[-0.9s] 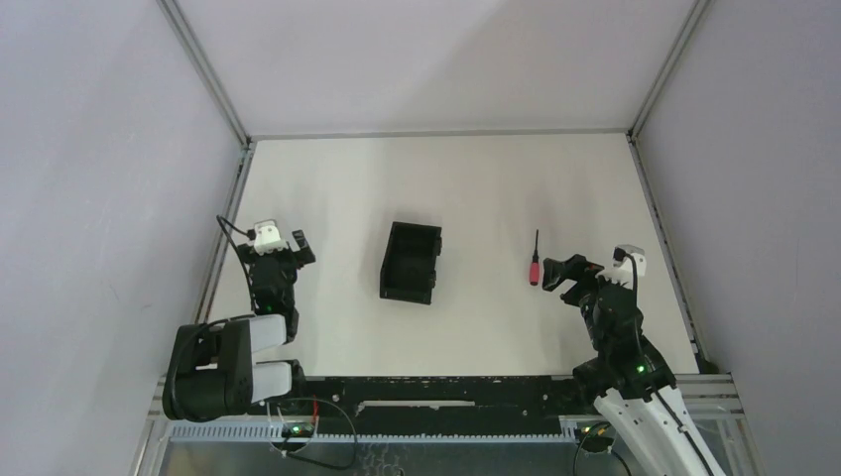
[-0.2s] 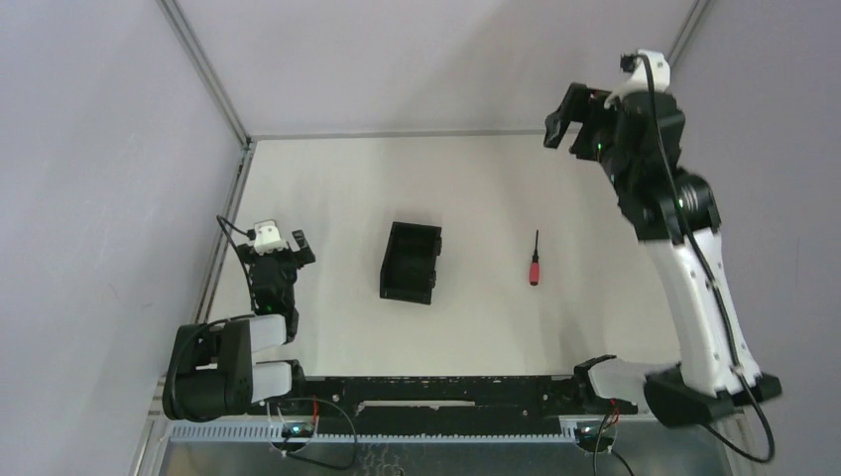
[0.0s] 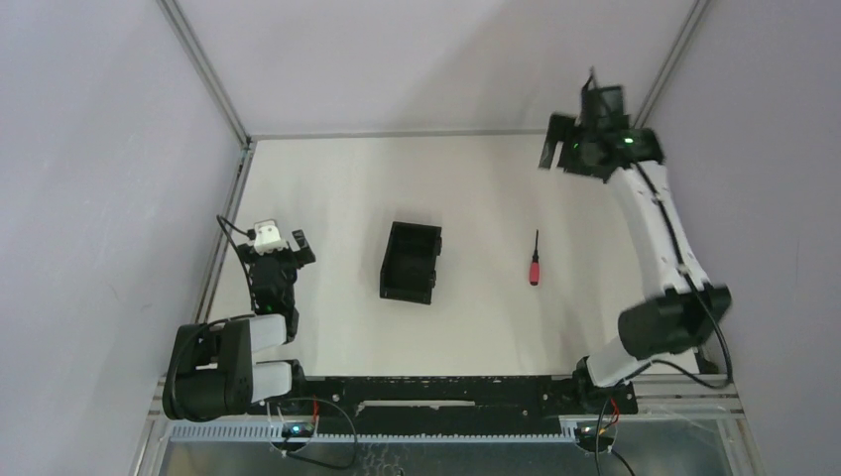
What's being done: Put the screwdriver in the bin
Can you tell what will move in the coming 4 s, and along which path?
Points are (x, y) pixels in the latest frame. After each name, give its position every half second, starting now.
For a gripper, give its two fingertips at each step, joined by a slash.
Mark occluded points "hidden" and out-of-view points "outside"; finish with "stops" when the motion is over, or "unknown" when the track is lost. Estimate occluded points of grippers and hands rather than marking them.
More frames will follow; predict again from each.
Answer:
red-handled screwdriver: (535, 259) (535, 259) (540, 231) (531, 211) (422, 241) (411, 268) stops
right gripper: (543, 167)/(562, 170) (528, 265)/(545, 268) (534, 235)/(545, 236) (526, 212)/(538, 213) (418, 246)/(429, 243) (407, 269)/(418, 265) (399, 264)/(421, 260) (446, 256)/(469, 255) (495, 267)/(516, 270)

